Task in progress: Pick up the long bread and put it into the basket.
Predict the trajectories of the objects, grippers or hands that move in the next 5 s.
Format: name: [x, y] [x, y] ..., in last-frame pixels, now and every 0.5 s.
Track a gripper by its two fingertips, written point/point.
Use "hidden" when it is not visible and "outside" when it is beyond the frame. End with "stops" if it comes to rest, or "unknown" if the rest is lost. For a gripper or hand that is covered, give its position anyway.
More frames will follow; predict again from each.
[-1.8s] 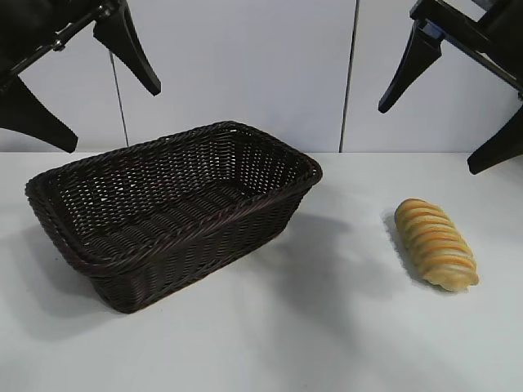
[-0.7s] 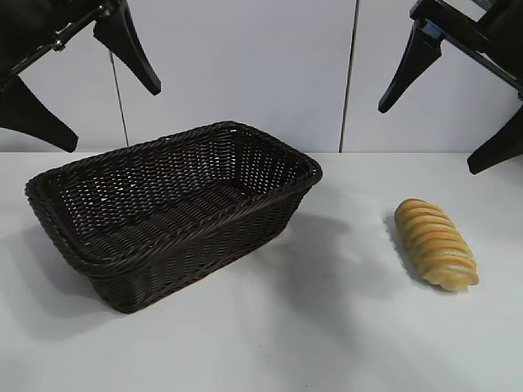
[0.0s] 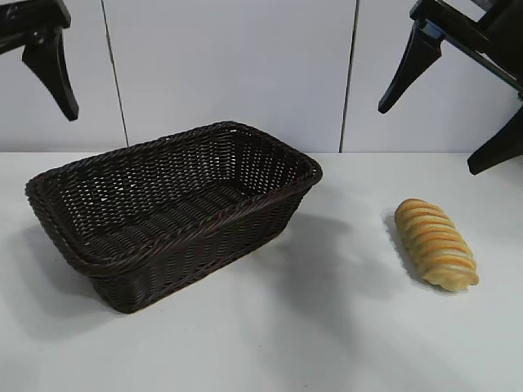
dark wicker basket: [174, 212] [174, 212] [174, 212] [205, 219] [222, 174] [188, 179] [215, 185] [243, 219] [247, 224] stops
left gripper: [74, 119]/[0, 151] [106, 178]/[19, 224] [123, 219]/[37, 267] [97, 246]/[71, 248] [115, 205]/[90, 205] [80, 170]/[55, 163] [105, 180]/[74, 170] [136, 217]/[107, 208] [164, 211]/[96, 222] [142, 139]/[61, 157] outside

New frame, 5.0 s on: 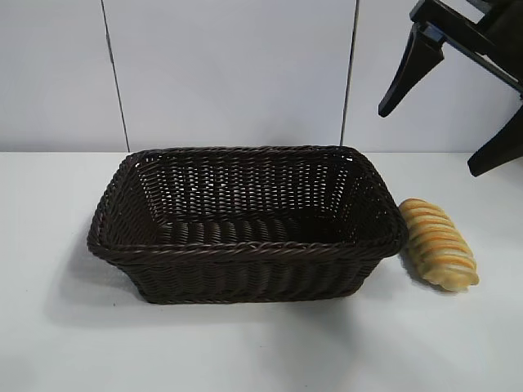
right gripper: [382, 115]/[472, 173] [382, 115]/[472, 173] [382, 116]/[471, 172] [382, 117]/[470, 172] [382, 117]/[470, 171] [382, 118]/[470, 171] [384, 120]/[472, 170] [421, 147]/[505, 171] [433, 193]/[509, 198] [420, 239]/[486, 240] [437, 247]/[466, 245]

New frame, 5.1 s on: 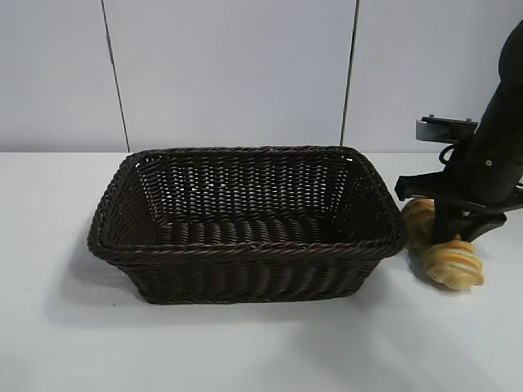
long striped bread: [440, 244] [455, 138] [372, 149] [290, 160] [260, 215] [253, 228] stops
right gripper: [441, 247]/[463, 244] [452, 140]/[474, 137] [385, 154]/[389, 150] [318, 167]/[304, 163] [288, 225]/[271, 218] [275, 236]/[260, 229] [248, 158]/[245, 166] [290, 69]/[365, 58] [380, 54]/[458, 48] outside outside

